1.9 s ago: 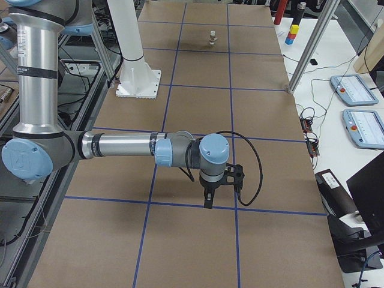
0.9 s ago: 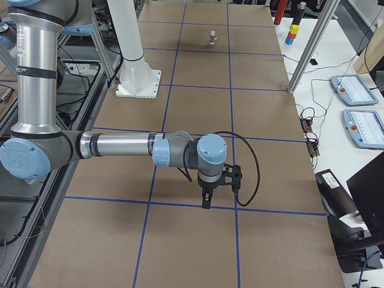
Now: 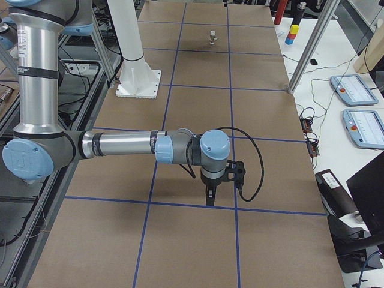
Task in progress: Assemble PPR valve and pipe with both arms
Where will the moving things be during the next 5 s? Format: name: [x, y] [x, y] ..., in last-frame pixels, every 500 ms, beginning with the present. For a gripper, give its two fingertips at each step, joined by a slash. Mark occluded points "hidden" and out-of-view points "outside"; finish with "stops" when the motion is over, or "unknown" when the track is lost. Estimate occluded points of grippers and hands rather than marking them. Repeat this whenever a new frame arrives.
robot's left gripper: [227, 1]/[225, 7] [223, 13]/[221, 18] [216, 25]/[215, 31] [214, 28]/[213, 34] [213, 30]/[212, 36] [213, 31]/[211, 37] [213, 32]/[211, 38] stops

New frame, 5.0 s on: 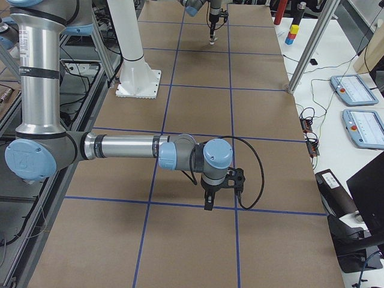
white PPR valve with handle: [212, 38] [212, 38] [212, 38] [214, 38] [216, 38] [218, 41] [221, 58] [225, 75] [223, 79] [222, 80] [221, 82]
robot's left gripper: [212, 34]/[211, 38] [212, 34]/[211, 38] [212, 35]/[211, 39] [212, 35]/[211, 38] [212, 34]/[211, 37] [217, 36]/[217, 39] [221, 55]/[222, 60] [224, 72]/[225, 76] [221, 75]/[222, 80] stops

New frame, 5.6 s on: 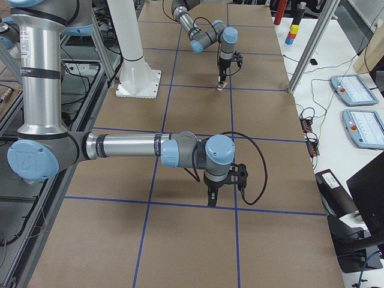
robot's left gripper: [220, 78]/[221, 84] [221, 75]/[222, 84] [226, 61]/[226, 70] [223, 40]/[222, 47] [221, 35]/[220, 42] stops
robot's right gripper: [213, 180]/[211, 202] [213, 180]/[212, 201] [220, 173]/[220, 194] [227, 157]/[228, 176] [224, 159]/[228, 176] [219, 164]/[224, 180] [217, 165]/[223, 181] [216, 166]/[222, 181] [216, 168]/[221, 182] [215, 171]/[220, 184] [215, 173]/[219, 184]

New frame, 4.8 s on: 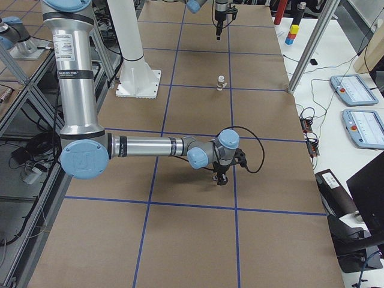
small metal pipe fitting: [216, 178] [216, 178] [216, 178] [216, 178] [216, 178] [216, 178] [222, 174] [226, 144] [231, 109] [232, 83] [229, 68]
robot's left gripper: [220, 33]/[218, 40] [220, 33]/[218, 40] [220, 33]/[218, 40] [220, 33]/[218, 40] [220, 33]/[218, 40] [220, 34]/[218, 41] [220, 33]/[218, 40] [223, 29]/[220, 36] [228, 19]/[224, 26] stops
robot's right gripper: [215, 172]/[219, 184] [216, 173]/[219, 183] [216, 173]/[219, 182] [216, 173]/[219, 181] [216, 173]/[219, 181] [217, 175]/[219, 180] [222, 171]/[224, 177] [240, 147]/[242, 152] [243, 107]/[243, 112] [233, 78]/[231, 82] [231, 64]/[229, 66]

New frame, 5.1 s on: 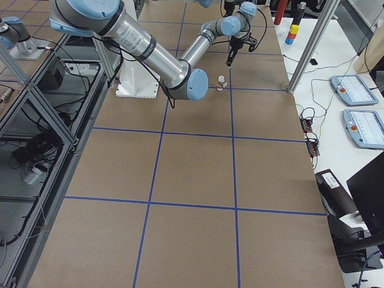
small metal pipe fitting: [228, 65] [222, 69] [222, 73] stops
robot's right gripper: [230, 63]/[228, 66] [224, 67]/[223, 70] [224, 71]/[223, 74] stops

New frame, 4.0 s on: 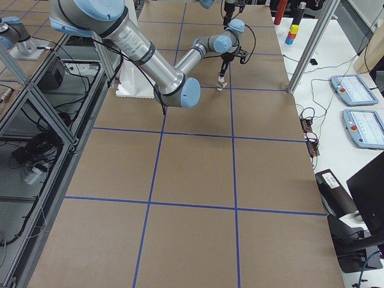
robot's right gripper: [222, 74]/[221, 77] [222, 73]/[221, 76] [222, 73]/[221, 76] [222, 74]/[221, 77] [223, 74]/[222, 77] [222, 74]/[221, 77] [222, 75]/[221, 78] [222, 75]/[221, 78] [222, 75]/[222, 78] [224, 72]/[221, 80] [226, 67]/[223, 76]

